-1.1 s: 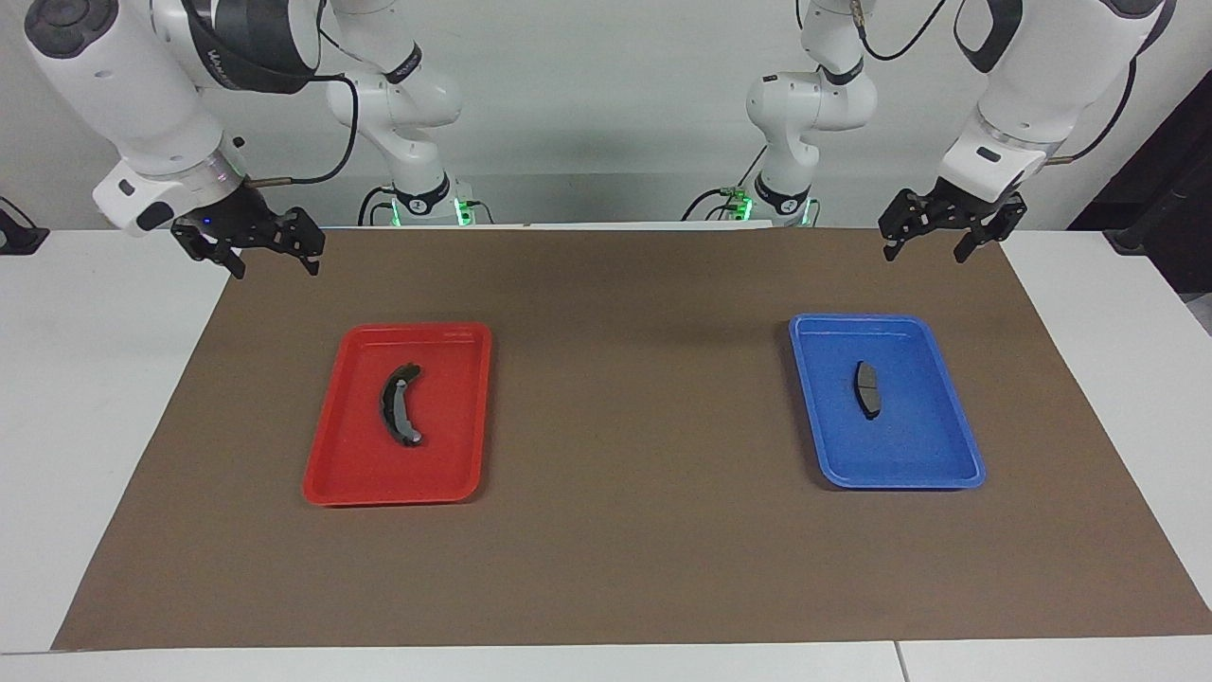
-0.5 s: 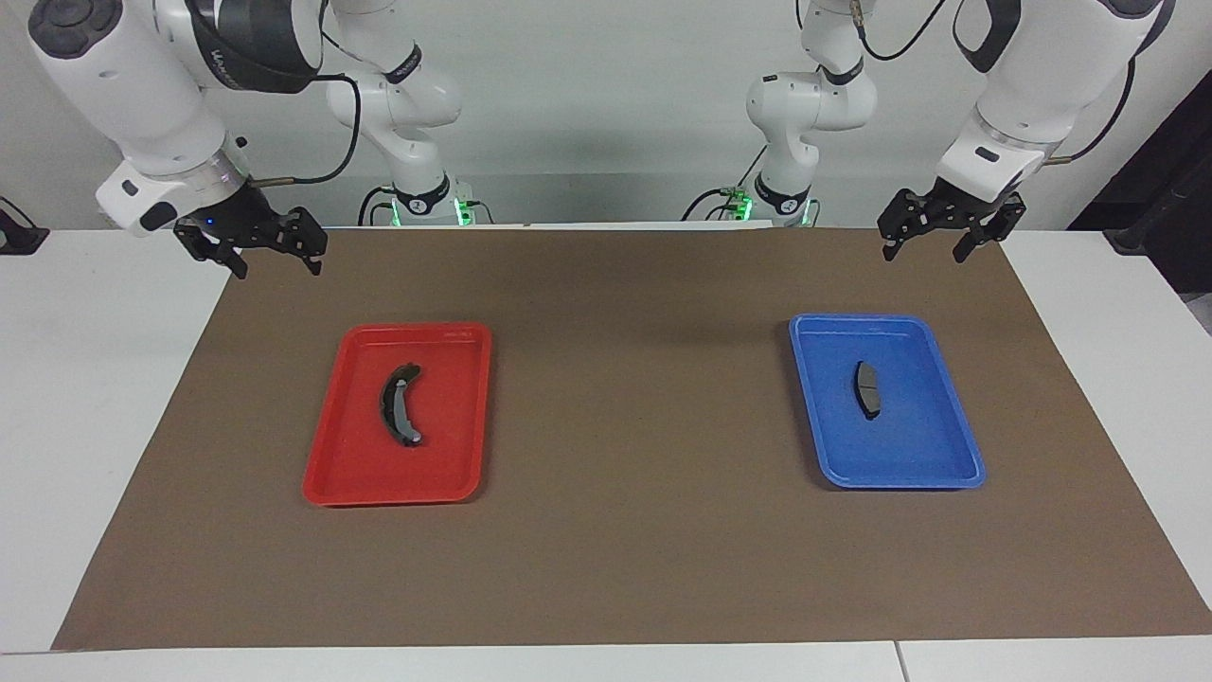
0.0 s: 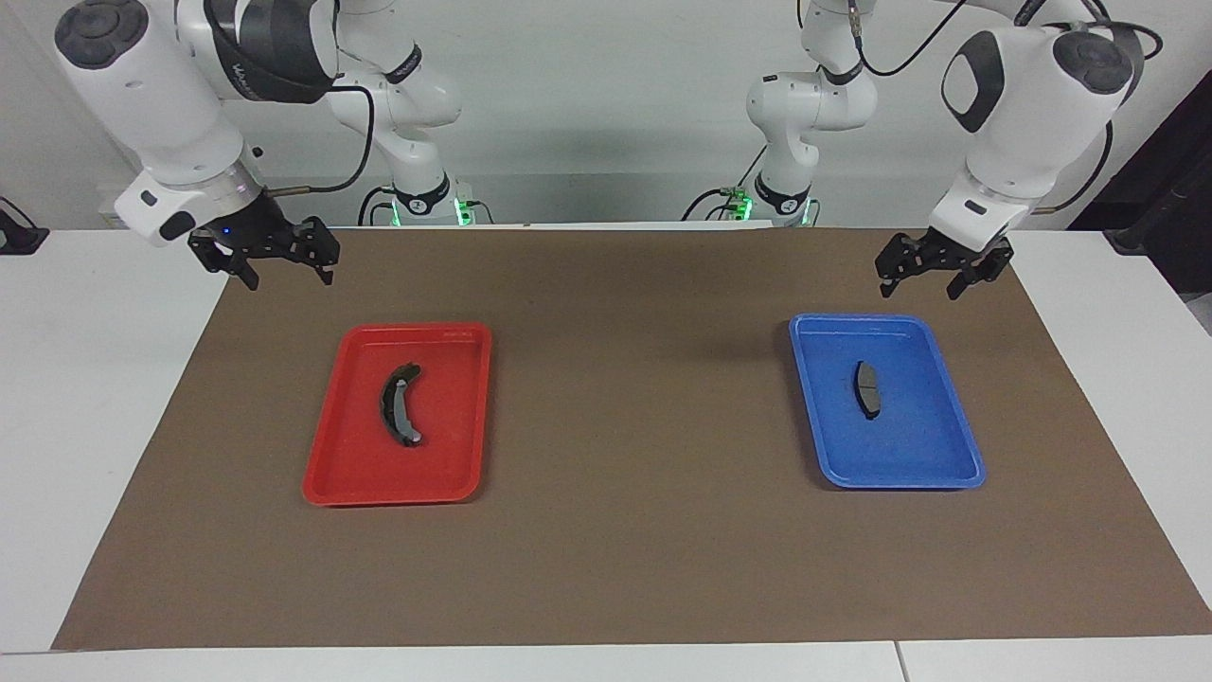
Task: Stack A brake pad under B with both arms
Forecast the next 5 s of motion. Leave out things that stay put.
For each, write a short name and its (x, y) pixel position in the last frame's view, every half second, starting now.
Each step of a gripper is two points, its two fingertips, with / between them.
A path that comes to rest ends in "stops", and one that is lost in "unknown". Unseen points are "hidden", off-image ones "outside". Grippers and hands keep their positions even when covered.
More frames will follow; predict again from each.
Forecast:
curved grey brake shoe: (398, 405) (398, 405) (398, 405) (398, 405) (398, 405) (398, 405) (395, 404) (388, 400) (380, 395) stops
small dark brake pad: (867, 388) (867, 388) (867, 388) (869, 388) (876, 388) (887, 385) (805, 378) (698, 365) (628, 376) (614, 386) (614, 388)
robot's left gripper: (889, 293)/(952, 294) (855, 361)/(909, 361) (849, 386)/(899, 385) (843, 393)/(888, 392) (859, 394)/(883, 394) (878, 385)/(899, 385) (810, 378)/(831, 377) (674, 359)/(695, 358) (616, 383)/(636, 381) (603, 388)/(622, 387) (599, 389)/(628, 386)
robot's right gripper: (257, 284)/(326, 280) (331, 347)/(391, 343) (359, 387)/(414, 384) (368, 403)/(418, 400) (374, 408)/(415, 404) (381, 409)/(408, 405) (381, 405)/(405, 402) (371, 398)/(396, 394) (367, 395)/(392, 392) (360, 389)/(385, 386) (359, 388)/(385, 384)

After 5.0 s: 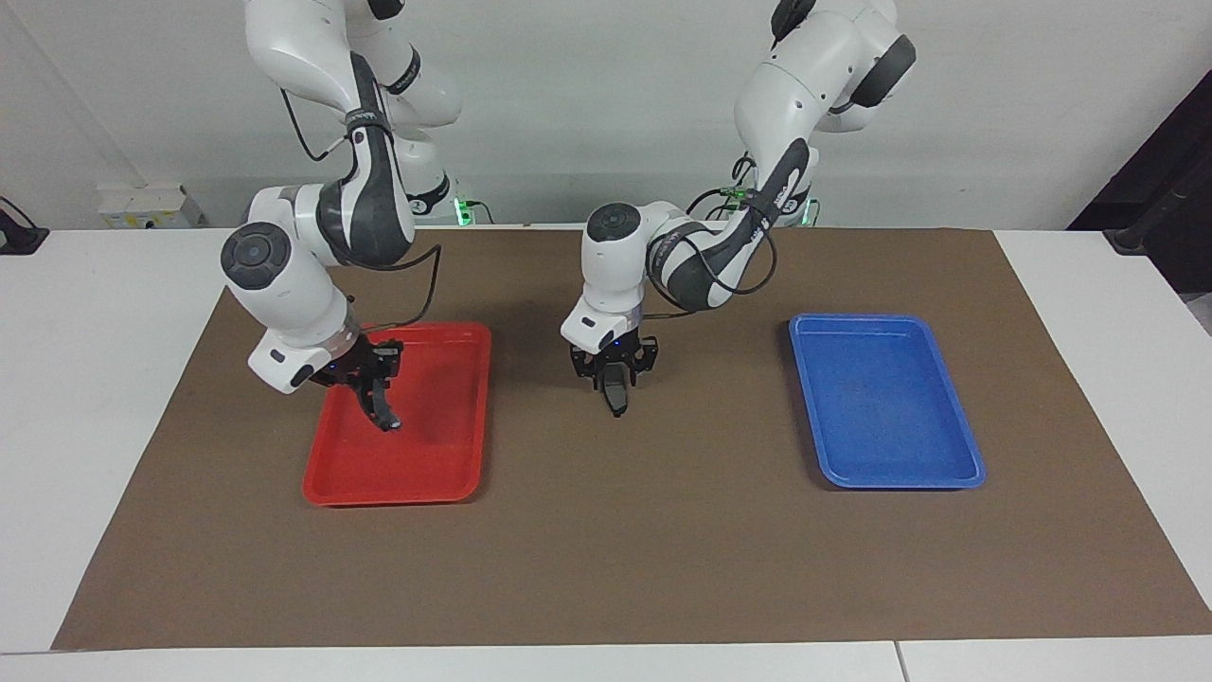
curved grey brake shoe: (377, 390) (377, 387) (426, 382) (513, 373) (586, 372) (609, 380) stops
robot's left gripper: (598, 389)/(629, 386) (602, 393)/(653, 384) (670, 370)/(726, 361) (821, 315)/(882, 317) (937, 280)/(997, 293) (925, 301)/(983, 316) (924, 302)/(982, 316) (915, 271)/(977, 280) (889, 242)/(954, 248) stops
robot's right gripper: (359, 388)/(385, 384) (359, 384)/(385, 380) (404, 379)/(430, 375) (511, 370)/(536, 368) (568, 376)/(591, 373) (591, 383)/(613, 380) (597, 384)/(619, 381) (597, 384)/(619, 381) (585, 385)/(627, 379) (487, 356)/(544, 356) (341, 307)/(405, 305)

